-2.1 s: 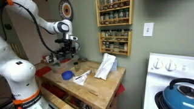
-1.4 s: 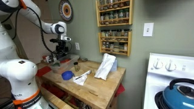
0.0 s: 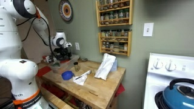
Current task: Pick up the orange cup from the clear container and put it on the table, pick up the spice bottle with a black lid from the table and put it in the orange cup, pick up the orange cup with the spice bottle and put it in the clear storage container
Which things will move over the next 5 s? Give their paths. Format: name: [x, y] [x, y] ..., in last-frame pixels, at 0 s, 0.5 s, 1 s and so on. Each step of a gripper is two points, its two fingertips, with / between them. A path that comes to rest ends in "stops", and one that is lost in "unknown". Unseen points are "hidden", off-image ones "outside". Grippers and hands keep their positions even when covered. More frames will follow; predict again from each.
orange cup: [66, 61] [66, 61] [66, 61] [66, 61] [66, 61] [68, 57] [70, 54] [72, 51] [76, 54] [83, 62] [86, 64]
gripper: [70, 59]/[64, 58] [70, 60]/[65, 59] [71, 61]/[66, 60] [71, 61]/[66, 60] [70, 62]/[67, 62] [69, 61]/[69, 61] [71, 54]/[70, 54] [74, 50]/[74, 50] [79, 53]/[79, 53] [85, 60]/[85, 60] [88, 64]/[87, 63]

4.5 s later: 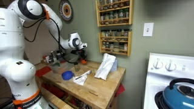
spice bottle with black lid: [77, 67] [77, 67] [77, 67] [77, 67] [77, 67] [77, 67] [77, 67] [78, 64] [80, 58] [82, 57] [84, 59]
gripper: [86, 61]/[86, 61] [88, 63]/[87, 63] [85, 59]/[81, 58] [80, 61]/[75, 59] [77, 65]/[72, 62] [78, 66]/[74, 63] [78, 67]/[75, 65] [78, 65]/[76, 64] [81, 56]/[78, 55] [84, 57]/[80, 56] [85, 59]/[82, 58]

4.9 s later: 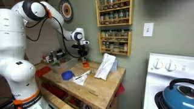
spice bottle with black lid: [84, 59] [85, 61] [85, 63] stops
gripper: [85, 59]/[82, 58] [86, 60]/[83, 59] [86, 62]/[83, 60] [88, 56]/[85, 54] [89, 56]/[86, 53] [88, 62]/[87, 59] [87, 64]/[88, 60] [87, 62]/[88, 58] [87, 63]/[88, 59] [86, 67]/[87, 63] [84, 68]/[86, 64]

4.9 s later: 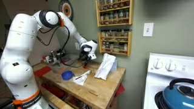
orange cup: [85, 65] [85, 65] [86, 65] [86, 65] [86, 64] [87, 64] [86, 64] [86, 64] [85, 63] [82, 58] [78, 56]
spice bottle with black lid: [85, 63] [85, 63] [85, 63] [85, 63] [85, 62] [86, 62] [86, 62] [86, 62] [85, 61] [81, 56] [77, 54]
gripper: [84, 68]/[86, 63] [84, 68]/[85, 64] [84, 67]/[86, 63] [86, 65]/[88, 60] [85, 66]/[87, 62] [85, 66]/[87, 61] [85, 66]/[87, 61] [84, 67]/[86, 63] [83, 65]/[85, 62] [80, 60]/[82, 57] [77, 55]/[79, 53]

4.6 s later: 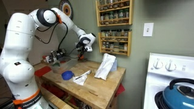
orange cup: [81, 57] [77, 56] [73, 55] [69, 55] [68, 57] [67, 58] [67, 59] stops
spice bottle with black lid: [81, 54] [77, 54] [72, 53] [69, 53] [67, 55] [67, 57] [66, 58] stops
gripper: [79, 58]/[81, 56] [77, 55]/[79, 53] [74, 55]/[76, 53] [67, 56]/[68, 54] [65, 58]/[67, 56] [65, 59]/[67, 57] [64, 60]/[67, 58] [64, 60]/[66, 58] [64, 59]/[67, 57] [65, 61]/[67, 59] [65, 62]/[67, 60]

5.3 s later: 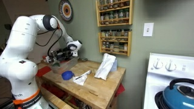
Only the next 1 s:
gripper: [65, 62]/[68, 59] [66, 60]/[68, 57] [68, 55]/[69, 52]

